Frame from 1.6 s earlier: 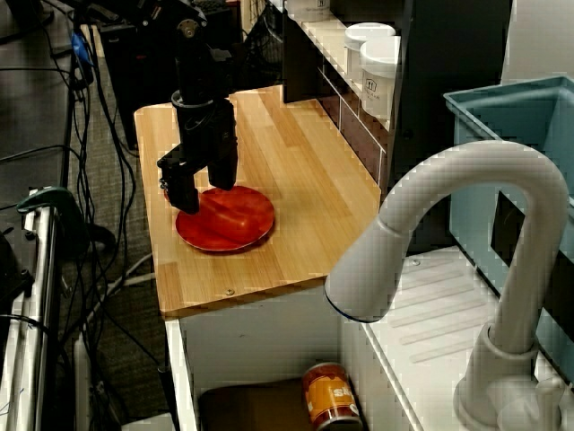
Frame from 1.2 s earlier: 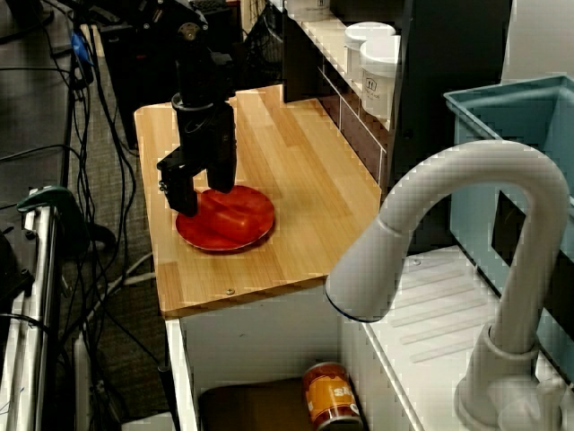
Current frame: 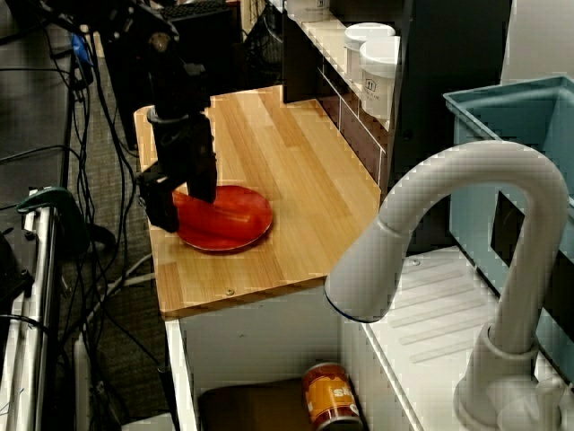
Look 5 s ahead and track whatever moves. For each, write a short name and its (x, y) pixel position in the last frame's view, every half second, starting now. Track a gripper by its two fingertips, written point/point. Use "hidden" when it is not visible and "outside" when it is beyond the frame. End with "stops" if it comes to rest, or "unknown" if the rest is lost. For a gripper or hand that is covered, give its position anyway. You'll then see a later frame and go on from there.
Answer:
red toy sausage: (211, 213) (213, 211) (212, 189) (206, 137) (195, 97) (187, 70) (209, 104) (218, 129) stops
red plate: (223, 218) (234, 214) (241, 211) stops
black robot gripper: (168, 229)/(205, 199) (183, 229)/(213, 199) (190, 210)/(215, 180) (184, 161)/(206, 132) (177, 123)/(193, 96) (174, 98)/(184, 73) (197, 131)/(206, 105) (207, 145)/(218, 119) (196, 127)/(209, 107) (196, 118)/(208, 101) (204, 119)/(215, 102)

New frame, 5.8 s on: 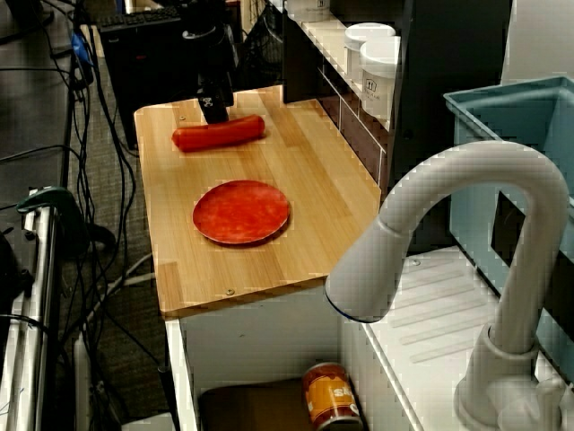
red toy sausage: (219, 134) (217, 150) (214, 167) (220, 147) (222, 138) (219, 154) (217, 163) (217, 163) (219, 154) (218, 156) (216, 162)
black robot gripper: (217, 121)/(225, 104) (221, 124)/(229, 108) (225, 127)/(232, 111) (219, 124)/(233, 108) (213, 127)/(232, 110) (208, 124)/(225, 107) (205, 130)/(221, 112) (205, 149)/(221, 129) (209, 154)/(223, 134) (207, 164)/(220, 141) (206, 172)/(218, 149)

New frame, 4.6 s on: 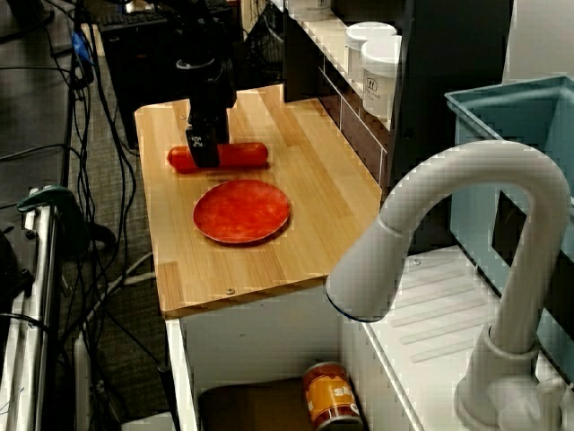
red toy sausage: (218, 156) (216, 162) (210, 151) (200, 148) (193, 159) (215, 189) (227, 196) (233, 196) (239, 195) stops
black robot gripper: (207, 166)/(220, 143) (206, 173)/(218, 150) (200, 164)/(213, 141) (187, 162)/(208, 138) (174, 175)/(205, 150) (193, 202)/(226, 179) (203, 202)/(235, 179) (203, 190)/(236, 168) (203, 178)/(237, 156) (206, 182)/(239, 160) (210, 196)/(241, 173)

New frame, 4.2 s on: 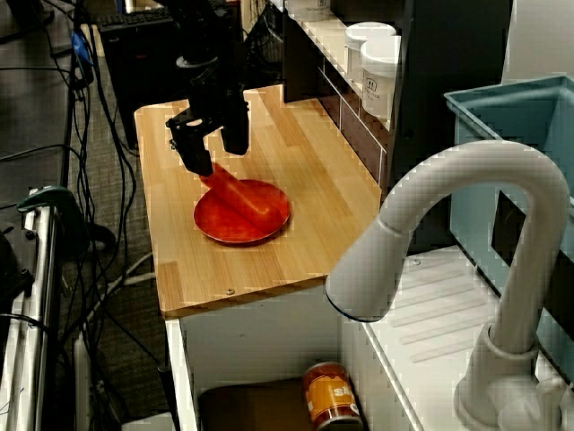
red toy sausage: (241, 195) (241, 196) (241, 197) (240, 198) (230, 172) (216, 137) (200, 95) (200, 107) (202, 122) (203, 133) (203, 135)
red plate: (242, 211) (242, 211) (242, 211) (242, 211) (235, 209) (228, 207) stops
black robot gripper: (203, 173)/(238, 152) (207, 188)/(240, 165) (212, 202)/(242, 178) (217, 216)/(244, 191) (212, 188)/(237, 164) (204, 149)/(225, 127) (192, 110)/(204, 89) (192, 121)/(204, 100) (193, 133)/(206, 113) (189, 131)/(204, 114) (190, 121)/(204, 106)

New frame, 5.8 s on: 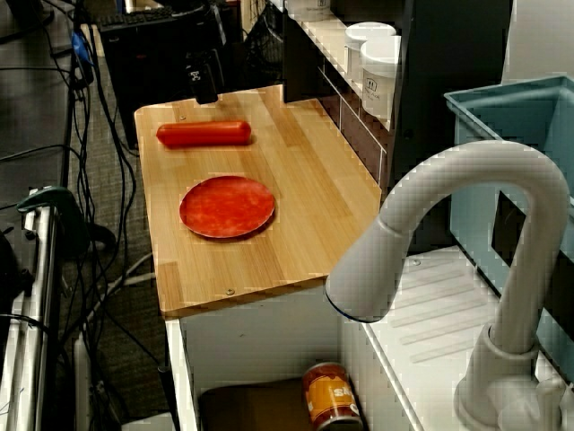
red toy sausage: (204, 135) (204, 135) (204, 135) (204, 135) (204, 135) (204, 135) (204, 135) (202, 132) (200, 127) (201, 131) (210, 151)
black robot gripper: (207, 102)/(217, 91) (192, 96)/(207, 84) (177, 90)/(196, 78) (189, 112)/(206, 96) (183, 131)/(201, 115) (183, 141)/(197, 122) (187, 148)/(199, 126) (186, 148)/(200, 123) (183, 140)/(201, 117) (182, 144)/(204, 120) (190, 164)/(213, 139)

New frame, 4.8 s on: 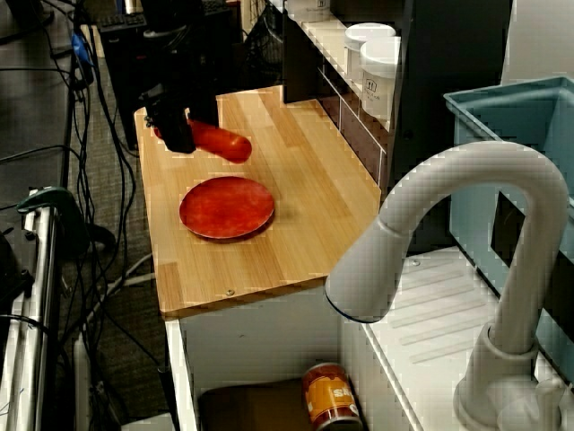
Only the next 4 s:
red toy sausage: (203, 137) (221, 170) (235, 197) stops
black robot gripper: (183, 151)/(207, 127) (199, 184)/(222, 159) (203, 205)/(229, 181) (198, 190)/(225, 166) (193, 175)/(222, 152) (188, 160)/(219, 138) (197, 179)/(227, 153) (210, 206)/(238, 176) (218, 222)/(245, 189)

